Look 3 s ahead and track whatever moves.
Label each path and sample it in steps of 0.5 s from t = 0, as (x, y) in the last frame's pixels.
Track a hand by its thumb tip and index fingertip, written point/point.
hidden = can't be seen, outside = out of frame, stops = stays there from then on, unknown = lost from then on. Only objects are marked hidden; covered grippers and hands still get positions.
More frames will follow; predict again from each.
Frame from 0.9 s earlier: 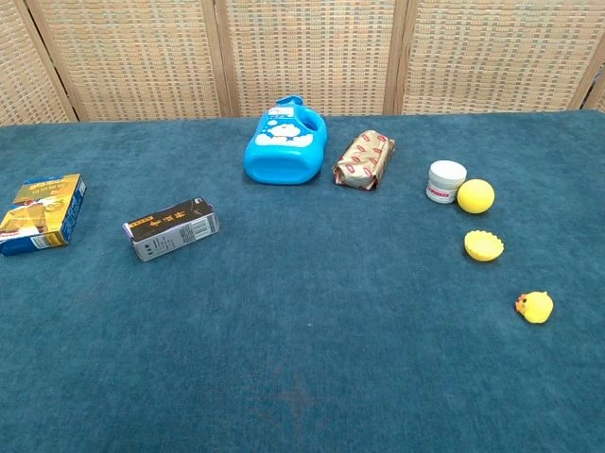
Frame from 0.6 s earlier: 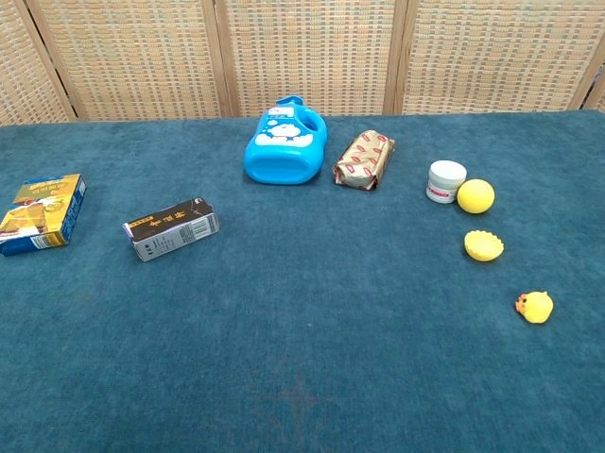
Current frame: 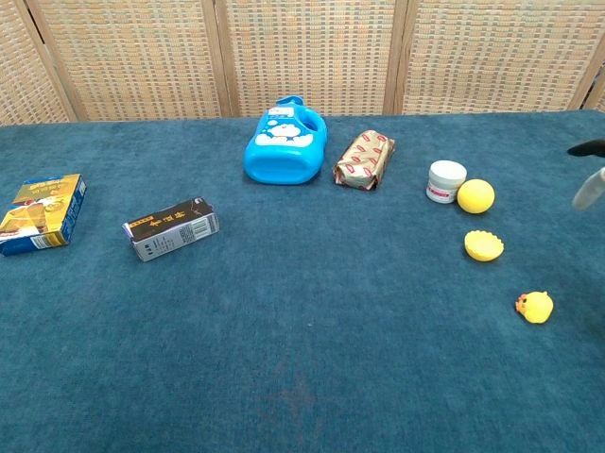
yellow toy chick: (535, 307) (535, 307) (535, 307) (527, 284) (514, 245) (491, 227) (483, 236)
five-fingered robot hand: (603, 262)/(577, 207) (555, 313)/(509, 264) (551, 320)/(520, 288) (538, 296)/(514, 270) (520, 255)/(502, 235) (495, 235)/(479, 217) (490, 241)/(468, 220)

